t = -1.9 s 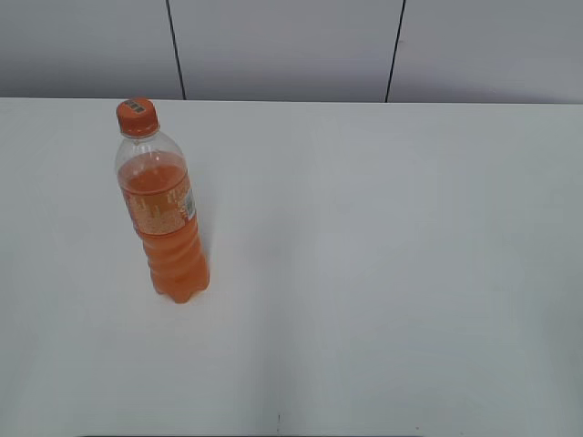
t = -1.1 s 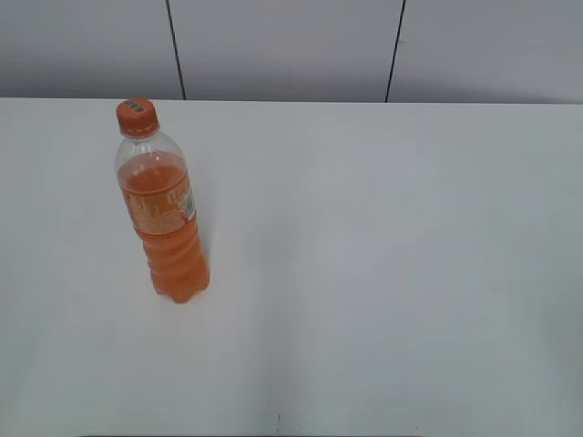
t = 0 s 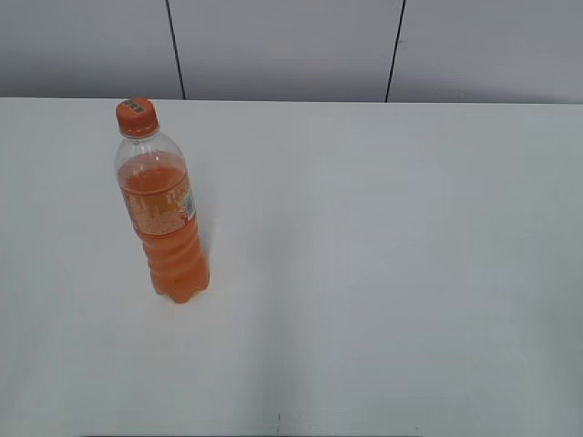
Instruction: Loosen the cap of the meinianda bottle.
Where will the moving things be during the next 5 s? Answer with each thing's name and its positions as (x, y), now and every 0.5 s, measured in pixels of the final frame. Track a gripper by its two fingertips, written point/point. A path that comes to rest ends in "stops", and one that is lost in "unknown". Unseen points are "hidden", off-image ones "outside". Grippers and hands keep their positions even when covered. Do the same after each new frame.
robot's left gripper: outside outside outside outside outside outside outside/(0, 174) (65, 215)/(87, 239) (117, 219)/(132, 256) (144, 231)/(160, 265) (166, 234)/(179, 267)

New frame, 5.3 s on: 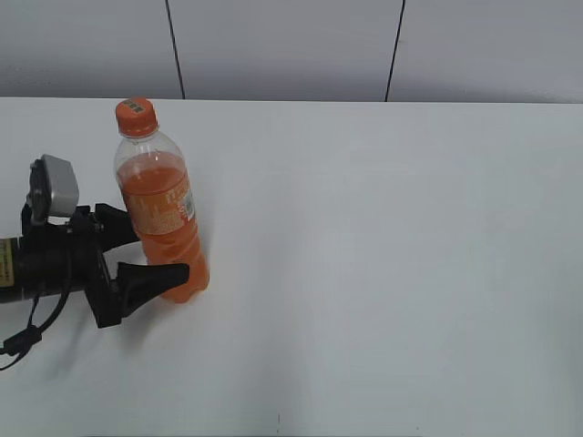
orange soda bottle: (163, 208) (163, 208) (161, 206) (166, 215) (180, 219) (201, 223) stops
robot's left gripper: (171, 232)/(185, 264) (174, 221)/(191, 251) (179, 228)/(191, 252) (184, 239)/(193, 264) (193, 241)/(202, 267) (217, 247)/(227, 274) stops
robot's right gripper: outside outside outside outside outside outside (565, 47)/outside (327, 42)/(366, 27) (172, 91)/(216, 71) (163, 106)/(209, 87) (165, 123)/(213, 109)

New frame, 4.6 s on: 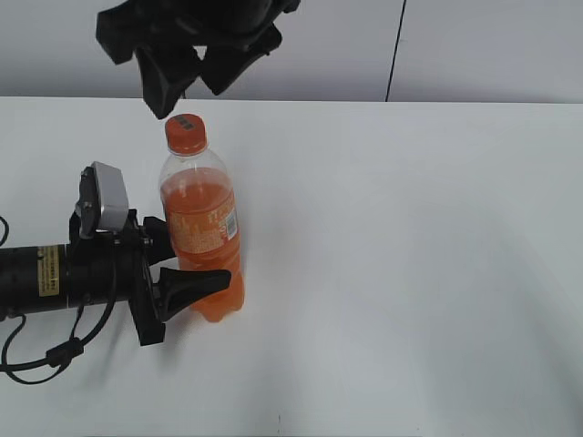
robot's right gripper: (162, 107)/(209, 89) (166, 127)/(215, 112) (155, 144)/(209, 138) (154, 137)/(207, 131) (166, 135)/(200, 132) (169, 142)/(193, 127) (183, 149)/(182, 123) (186, 151)/(179, 119) (162, 114)/(193, 71) (160, 100)/(219, 96) (160, 124)/(217, 116)

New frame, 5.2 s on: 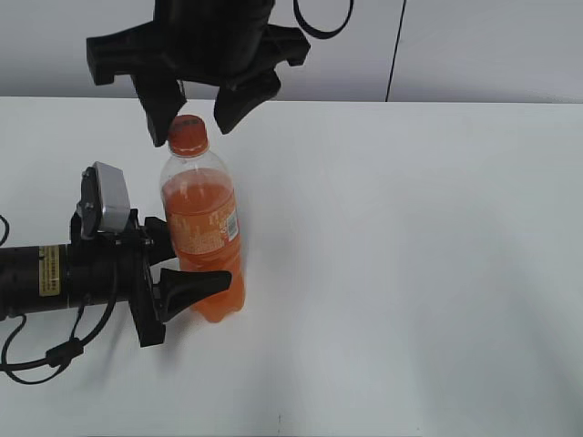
robot's right gripper: (162, 136)/(217, 127) (170, 137)/(203, 132) (173, 146)/(192, 126) (188, 150)/(182, 123) (186, 160)/(181, 108) (159, 104)/(207, 69) (159, 85)/(225, 82) (157, 115)/(220, 110) (167, 127)/(223, 121) (171, 137)/(212, 133) (171, 142)/(201, 131)

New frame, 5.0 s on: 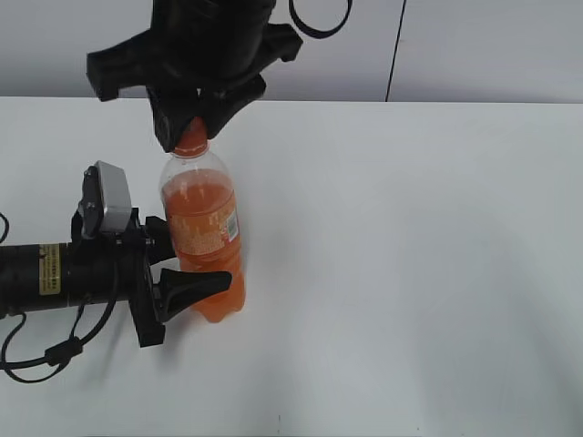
robot's right gripper: (171, 141)/(202, 131) (187, 151)/(186, 124) (192, 152)/(181, 124) (188, 148)/(177, 89) (145, 92)/(215, 75) (155, 99)/(219, 95) (165, 134)/(226, 126) (166, 135)/(217, 129) (168, 135)/(216, 129) (165, 136)/(213, 129) (173, 135)/(206, 131)

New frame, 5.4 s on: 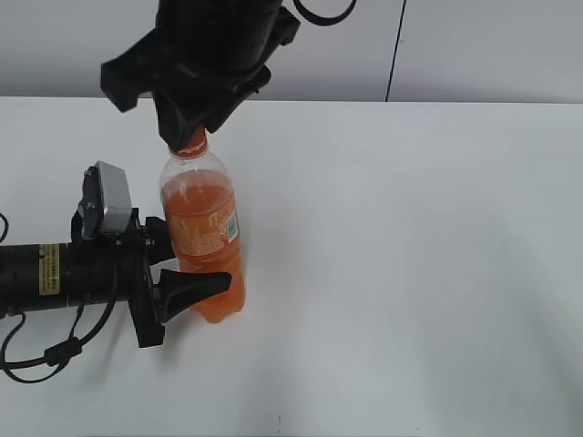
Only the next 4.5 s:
robot's right gripper: (177, 140)/(202, 126) (195, 138)/(189, 116) (183, 131)/(179, 102) (138, 68)/(191, 50) (156, 104)/(215, 97) (158, 122)/(215, 114) (158, 125)/(215, 117) (160, 140)/(215, 131) (171, 139)/(204, 132) (182, 148)/(190, 124)

